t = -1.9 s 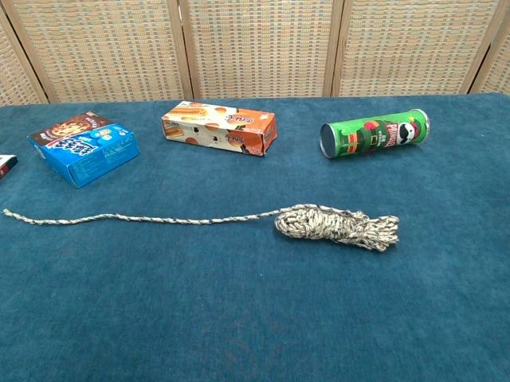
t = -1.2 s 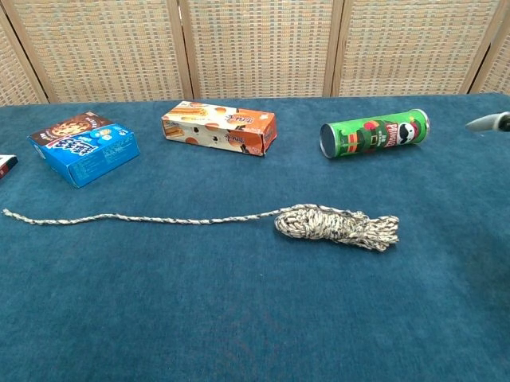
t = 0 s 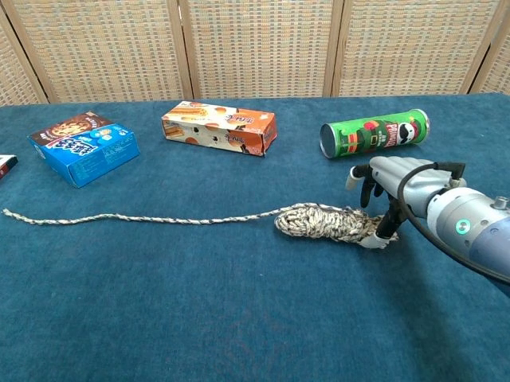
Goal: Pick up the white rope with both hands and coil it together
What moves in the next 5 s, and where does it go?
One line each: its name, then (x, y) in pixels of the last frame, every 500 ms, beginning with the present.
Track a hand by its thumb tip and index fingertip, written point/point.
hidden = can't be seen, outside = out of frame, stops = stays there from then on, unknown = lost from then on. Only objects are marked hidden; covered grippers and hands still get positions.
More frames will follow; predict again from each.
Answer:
white speckled rope: (307, 222) (308, 220) (308, 216) (341, 234) (352, 236) (356, 236) (359, 233) (361, 233) (356, 228) (333, 188) (288, 114)
left robot hand: outside outside outside (0, 187)/(12, 118) (21, 212)/(43, 175) (46, 216)/(60, 198) (55, 218)/(66, 206) (57, 218)/(59, 212) (54, 213)/(55, 207) (43, 194)/(44, 189) (41, 192)/(43, 186)
right robot hand: (359, 242)/(348, 189) (361, 237)/(361, 210) (364, 222)/(356, 197) (401, 232)/(384, 207) (413, 232)/(395, 207) (418, 232)/(399, 207) (422, 229)/(403, 204) (424, 230)/(405, 204) (418, 225)/(401, 199) (393, 189)/(381, 160) (346, 126)/(344, 87)

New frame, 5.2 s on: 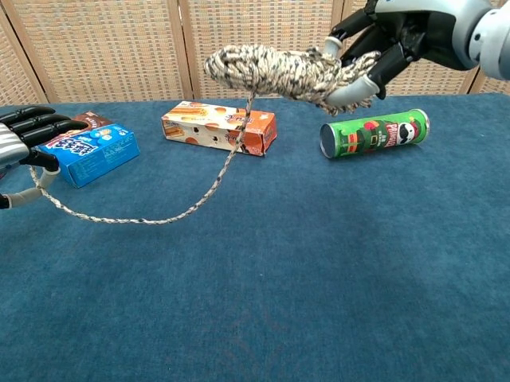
white speckled rope: (269, 84) (275, 33) (272, 84) (258, 104) (236, 133) (219, 125) (223, 53) (256, 10) (286, 6) (289, 14) (291, 22)
left robot hand: (41, 191)/(42, 185) (61, 190)/(62, 185) (106, 127)/(108, 119) (203, 0)/(206, 0) outside outside (159, 36)/(162, 25) (144, 97)/(144, 90) (121, 129)/(123, 123) (108, 138)/(109, 132) (87, 148)/(88, 142)
right robot hand: (328, 100)/(329, 58) (313, 44)/(332, 22) (313, 87)/(324, 58) (295, 115)/(297, 84) (277, 145)/(273, 113) (267, 141)/(260, 104) (267, 80)/(269, 40) (285, 31)/(286, 0) (311, 14)/(314, 0) (317, 27)/(327, 4) (324, 34)/(341, 11)

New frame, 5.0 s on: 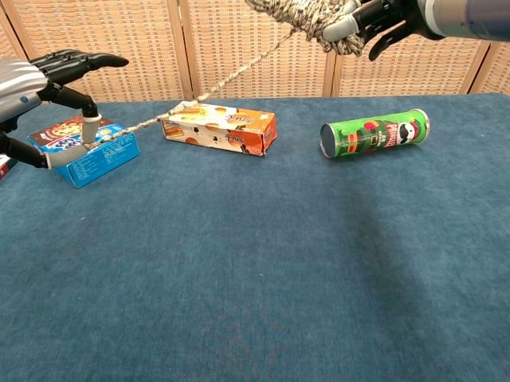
white speckled rope: (291, 22) (280, 54) (263, 80) (236, 95) (215, 70) (225, 24) (248, 14) (257, 16) (260, 21) (260, 36) (255, 57)
left robot hand: (87, 148)/(88, 142) (131, 107)/(132, 98) outside outside (214, 17)/(225, 13) (179, 60)/(180, 52) (161, 99)/(160, 93) (153, 124)/(153, 118) (153, 126)/(153, 120) (172, 102)/(173, 94) (207, 70)/(208, 62)
right robot hand: (324, 34)/(341, 11) (312, 63)/(324, 35) (292, 92)/(296, 62) (273, 109)/(271, 76) (255, 92)/(257, 56) (258, 49)/(268, 14) (270, 32)/(281, 0) (281, 29)/(293, 0) (288, 33)/(303, 4) (286, 49)/(302, 19) (280, 69)/(291, 37)

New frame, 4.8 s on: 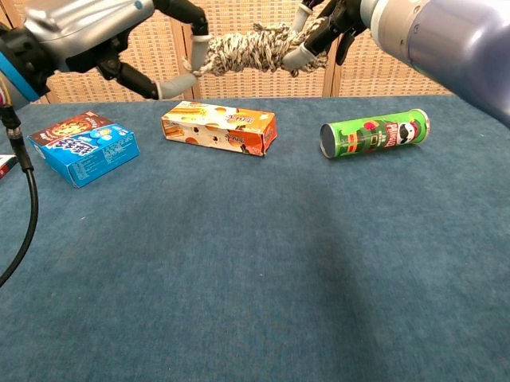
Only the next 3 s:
white speckled rope: (258, 50) (250, 68) (239, 76) (222, 92) (219, 85) (217, 81) (226, 80)
left robot hand: (195, 77)/(196, 69) (225, 59)/(225, 51) (222, 45)/(222, 37) (209, 56)/(210, 50) (195, 68)/(207, 56) (180, 87)/(208, 24) (123, 92)/(150, 0)
right robot hand: (283, 62)/(296, 31) (275, 79)/(284, 47) (269, 87)/(272, 54) (254, 99)/(252, 64) (251, 91)/(250, 56) (250, 86)/(248, 51) (260, 86)/(258, 50)

